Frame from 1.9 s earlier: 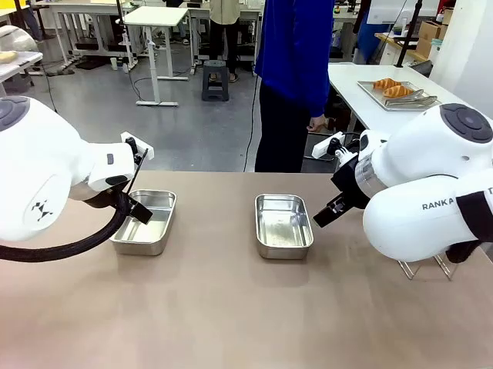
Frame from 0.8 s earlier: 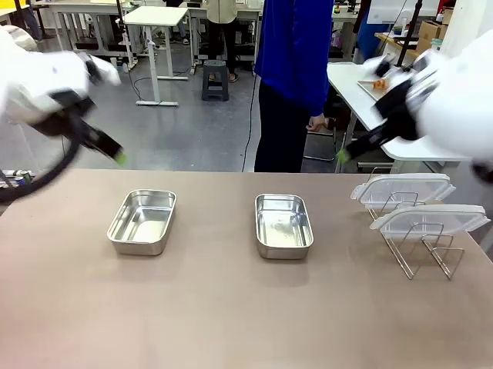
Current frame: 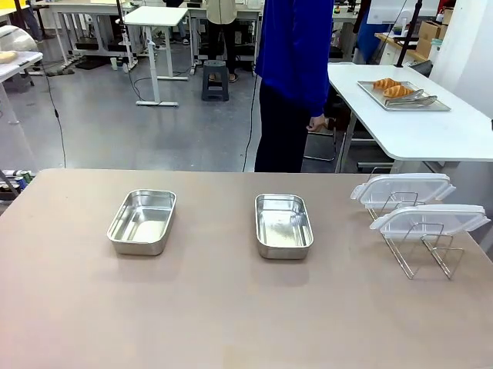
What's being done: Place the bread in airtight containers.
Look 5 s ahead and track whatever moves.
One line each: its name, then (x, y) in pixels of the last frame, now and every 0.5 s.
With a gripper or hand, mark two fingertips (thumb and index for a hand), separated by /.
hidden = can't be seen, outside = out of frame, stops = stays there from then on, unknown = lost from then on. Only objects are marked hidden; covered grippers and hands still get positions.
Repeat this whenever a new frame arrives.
metal baking tray: (403, 96) (403, 96) (403, 96) (403, 96) (398, 95) (364, 88) (330, 82) (287, 81) (230, 97) (210, 108) (216, 108)
metal tongs: (411, 99) (411, 99) (411, 99) (411, 99) (408, 97) (362, 89) (316, 80) (262, 78) (201, 91) (180, 103) (186, 103)
golden croissant: (398, 91) (398, 91) (398, 91) (398, 91) (394, 89) (361, 83) (327, 78) (284, 77) (231, 91) (212, 102) (219, 102)
golden croissant: (387, 84) (387, 84) (387, 84) hidden (387, 83) (367, 79) (347, 76) (317, 78) (269, 93) (254, 104) (260, 104)
hand on the left: (327, 125)/(322, 131) (344, 110)/(339, 116) (361, 94)/(357, 101) (415, 100)/(412, 107) (412, 100)/(408, 108) (354, 90)/(349, 96) (296, 80)/(291, 85) (232, 75)/(226, 78) (173, 88)/(167, 89) (151, 100)/(145, 101) (158, 99)/(152, 100)
hand on the right: outside outside outside (360, 79)/(364, 81) outside outside outside (327, 73)/(335, 78) (282, 88)/(291, 94) (268, 100)/(278, 105) (276, 99)/(285, 105)
robot's right gripper: outside (491, 138)/outside stops

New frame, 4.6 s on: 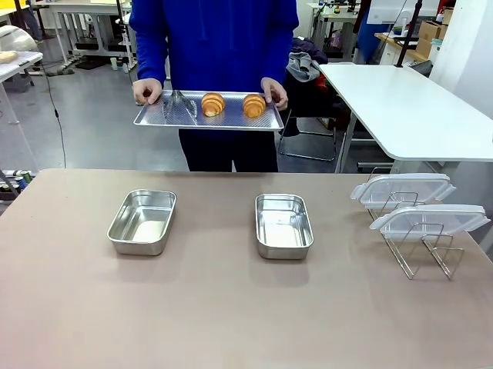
metal baking tray: (210, 110) (218, 108) (225, 105) (229, 105) (233, 105) stops
metal tongs: (180, 105) (187, 102) (195, 99) (199, 98) (203, 98) stops
golden croissant: (213, 105) (220, 102) (227, 99) (232, 98) (236, 99) stops
golden croissant: (254, 106) (262, 104) (269, 102) (274, 101) (277, 101) (276, 101) (277, 101) stops
hand on the left: (151, 102)/(145, 103) (160, 98)/(154, 99) (166, 95)/(160, 96) (169, 95)/(163, 95) (173, 96)/(167, 97) stops
hand on the right: (269, 101)/(278, 107) (277, 99)/(287, 104) (285, 97)/(294, 102) (289, 96)/(298, 101) (292, 94)/(301, 100) (291, 94)/(301, 100) (293, 94)/(302, 100) (295, 96)/(304, 101) (295, 97)/(304, 103) stops
robot's left gripper: outside outside (6, 127)/(5, 114) (71, 119)/(41, 113) (77, 147)/(35, 150) (87, 153)/(45, 155) (123, 182)/(86, 183) (133, 205)/(97, 207) (138, 215)/(103, 217) (134, 220)/(109, 222) (125, 220)/(118, 221)
robot's right gripper: outside outside (438, 131)/(438, 139) (357, 136)/(332, 144) (349, 182)/(320, 190) (348, 185)/(317, 192) (326, 209)/(292, 211) (325, 220)/(290, 220) (328, 225)/(293, 224) (315, 227)/(308, 227) (315, 228)/(307, 228)

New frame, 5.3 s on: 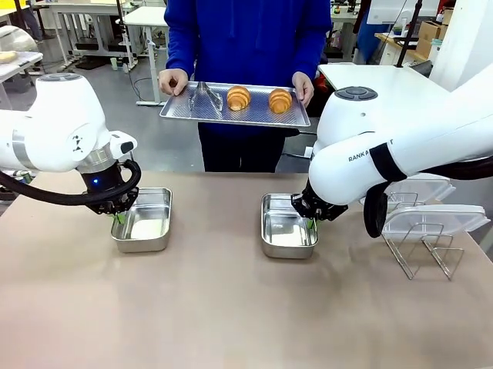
stainless steel container: (143, 220) (145, 208) (147, 197) (149, 186) (150, 180) stops
stainless steel container: (289, 226) (292, 222) (296, 208) (300, 192) (302, 183) stops
metal tongs: (205, 97) (204, 95) (202, 94) (200, 94) (199, 95) (196, 96) (189, 96) (180, 100) (173, 104) (170, 110) (175, 108)
golden croissant: (238, 98) (237, 96) (235, 95) (234, 95) (232, 96) (230, 98) (218, 103) (192, 115) (174, 132) (167, 159) (162, 181)
golden croissant: (280, 101) (278, 99) (277, 98) (276, 97) (274, 97) (272, 99) stops
hand on the left: (176, 94)/(169, 95) (174, 92)/(168, 93) (173, 91)/(167, 92) (172, 91)/(166, 92) (177, 85)/(168, 90) (193, 82)/(176, 90) (197, 89)/(177, 94) (188, 88)/(166, 93) (183, 89)/(160, 95) (183, 93)/(158, 100) (187, 95)/(163, 103)
hand on the right: (300, 98)/(306, 103) (299, 97)/(304, 102) (297, 96)/(302, 100) (296, 96)/(301, 99) (294, 96)/(300, 98) (292, 97)/(297, 100) stops
robot's left gripper: (122, 221)/(120, 221) (124, 211)/(121, 211) (135, 186)/(133, 186) (128, 178)/(126, 178) stops
robot's right gripper: (312, 228)/(310, 227) (314, 226)/(312, 225) (319, 190)/(316, 190) (326, 181)/(324, 181) stops

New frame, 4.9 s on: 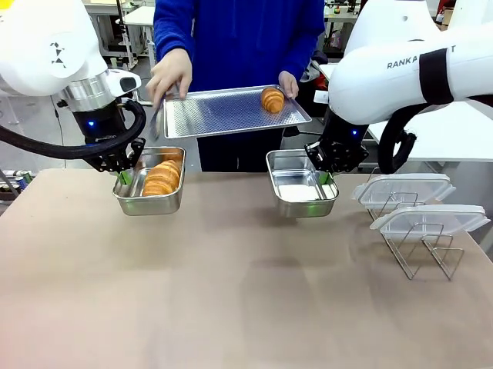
stainless steel container: (150, 181) (147, 182) (131, 193) (118, 211) (125, 216) (132, 222) stops
metal baking tray: (233, 111) (221, 108) (204, 104) (205, 103) (213, 103) (221, 104) (215, 115) (220, 114) (231, 113) (239, 114) (230, 112)
metal tongs: (167, 114) (178, 98) (159, 97) (164, 94) (179, 92) (193, 89) (242, 83) (248, 85) (260, 104) (279, 140) (246, 133)
golden croissant: (162, 181) (158, 181) (142, 193) (128, 211) (135, 216) (142, 222) stops
golden croissant: (272, 101) (261, 100) (245, 99) (248, 99) (256, 99) (264, 100) (258, 104) (259, 100) (273, 126) (291, 174) (292, 186)
hand on the left: (183, 97)/(156, 105) (180, 89)/(158, 98) (157, 85)/(130, 96) (163, 85)/(137, 94) (180, 84)/(158, 92) (198, 84)/(180, 89) (236, 71)/(225, 83) (239, 72)/(229, 84) (248, 85)/(238, 100) (268, 114)/(254, 131) (239, 110)/(219, 125)
hand on the right: (290, 96)/(295, 97) (277, 97)/(283, 98) (263, 97)/(268, 99) (267, 97)/(272, 99) (275, 97)/(281, 100) (283, 97)/(289, 100) (276, 100)/(281, 102) (279, 100)/(285, 102) (289, 101)/(294, 101) (295, 101)/(300, 101) (287, 99)/(292, 100)
robot's left gripper: (128, 181)/(126, 181) (128, 181)/(126, 181) (101, 193)/(99, 193) (97, 215)/(95, 216) (111, 223)/(108, 223) (118, 221)/(105, 221) (100, 171)/(72, 169) (13, 163)/(10, 147) outside outside outside

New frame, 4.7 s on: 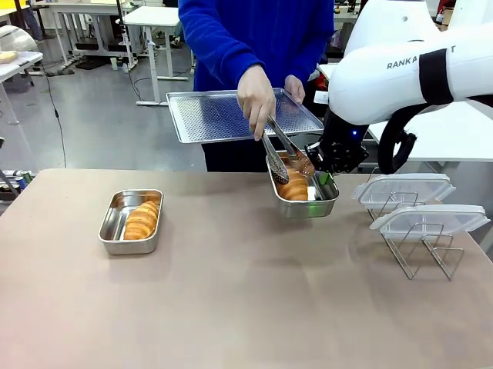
stainless steel container: (302, 184) (302, 184) (302, 184) (301, 195) (299, 206) (298, 215) stops
metal baking tray: (241, 115) (222, 109) (203, 103) (232, 94) (260, 85) (291, 76) (334, 65) (371, 76) (393, 94) (398, 98) (398, 98)
metal tongs: (283, 148) (222, 123) (160, 98) (194, 92) (227, 86) (268, 78) (337, 66) hidden (408, 104) stops
golden croissant: (293, 186) (292, 186) (290, 186) (290, 197) (289, 207) (288, 216) stops
hand on the left: (273, 121)/(258, 139) (216, 102)/(193, 115) (159, 82)/(128, 91) (185, 83)/(161, 90) (211, 84)/(194, 90) (247, 83)/(236, 88) (322, 75)/(313, 80) outside (411, 109)/(405, 115) (394, 113)/(388, 118) (366, 119)/(360, 125)
hand on the right: (297, 101)/(301, 101) (281, 98)/(287, 100) (266, 95)/(272, 98) (281, 83)/(287, 86) (296, 71)/(302, 73) (311, 60)/(317, 61) (327, 50)/(332, 52) (342, 52)/(347, 53) outside outside outside
robot's right gripper: (325, 183)/(323, 183) (325, 183)/(323, 183) (325, 183)/(323, 183) (325, 191)/(323, 191) (322, 209)/(320, 209) (319, 216)/(317, 216) (325, 216)/(312, 215) (328, 190)/(310, 189) (338, 131)/(308, 132) (382, 124)/(375, 130) (397, 148)/(399, 159)

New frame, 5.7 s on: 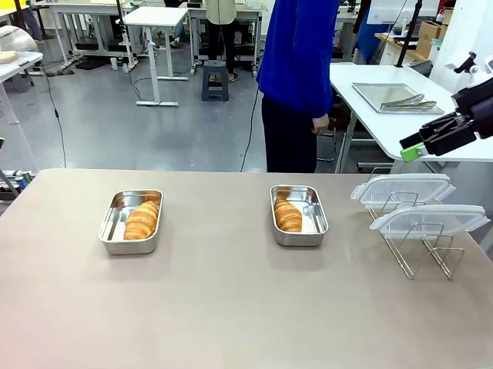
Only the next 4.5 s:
translucent plastic lid: (430, 221) (430, 221) (430, 221) (430, 221) (430, 221) (430, 220) (429, 216) (429, 205) (435, 163) (387, 107)
hand on the left: (327, 128)/(320, 134) (331, 128)/(325, 134) (311, 145)/(306, 150) (274, 141)/(268, 143) (236, 136)/(231, 137) (195, 145)/(190, 145) (184, 154)/(181, 156) (173, 163)/(171, 167) (162, 169)/(156, 174) (158, 171)/(153, 178)
hand on the right: outside outside outside outside (316, 129)/(320, 133) (283, 131)/(288, 134) (275, 148)/(280, 151) (268, 163)/(273, 165) (263, 167)/(268, 170) (254, 165)/(258, 168)
robot's right gripper: (402, 148)/(403, 158) (401, 149)/(403, 160) (416, 181)/(436, 207) (436, 194)/(462, 224) (434, 196)/(456, 228) (435, 213)/(438, 218) (433, 206)/(439, 216) (437, 202)/(439, 206) (451, 149)/(453, 154) (403, 98)/(405, 103)

